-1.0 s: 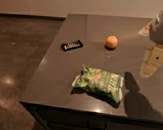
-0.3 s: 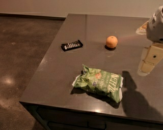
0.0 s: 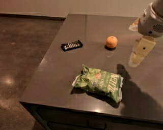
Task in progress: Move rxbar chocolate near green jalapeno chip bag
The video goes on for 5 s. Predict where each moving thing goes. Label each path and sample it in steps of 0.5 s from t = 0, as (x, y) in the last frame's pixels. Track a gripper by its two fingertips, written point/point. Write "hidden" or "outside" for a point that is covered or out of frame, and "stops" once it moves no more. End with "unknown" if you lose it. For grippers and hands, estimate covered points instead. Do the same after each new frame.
black rxbar chocolate bar: (72, 46) (72, 46) (72, 46) (72, 46) (72, 46) (72, 46) (72, 46) (72, 46) (72, 45) (75, 47) (83, 50)
robot gripper: (133, 65)/(130, 28) (119, 52)/(119, 23) (105, 47)/(105, 22) (98, 47)/(96, 23) (90, 48)/(88, 26) (84, 50)/(80, 31) (80, 51)/(77, 34) (78, 50)/(75, 37) (76, 47)/(76, 42) (80, 45)/(79, 41) (87, 45)/(86, 43)

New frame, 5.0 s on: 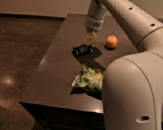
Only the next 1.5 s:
black rxbar chocolate bar: (83, 50) (89, 55) (93, 60) (96, 63)
robot gripper: (87, 45)/(86, 43) (94, 50)/(93, 48) (98, 55)/(98, 53) (101, 58)/(100, 56)

